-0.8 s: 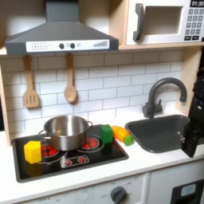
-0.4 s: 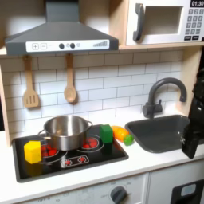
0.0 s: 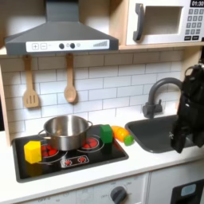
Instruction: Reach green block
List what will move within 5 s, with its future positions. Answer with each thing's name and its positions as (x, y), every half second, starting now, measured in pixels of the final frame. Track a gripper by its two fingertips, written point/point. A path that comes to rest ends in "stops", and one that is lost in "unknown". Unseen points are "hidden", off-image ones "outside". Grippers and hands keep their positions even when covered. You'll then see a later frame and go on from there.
gripper: (178, 149)/(195, 144) (160, 140)/(176, 134) (145, 133)/(160, 128) (131, 127)/(146, 122) (120, 125)/(134, 121) (111, 122)/(125, 118) (103, 122)/(116, 117) (99, 124)/(113, 120) (97, 126)/(110, 122) (98, 127)/(112, 124) (99, 128)/(113, 125)

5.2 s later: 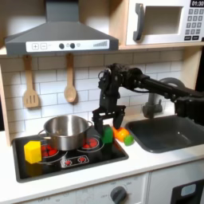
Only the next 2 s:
gripper: (99, 130)/(113, 126) (98, 134)/(112, 130) (98, 137)/(112, 134) (98, 142)/(112, 138) (98, 142)/(112, 138)

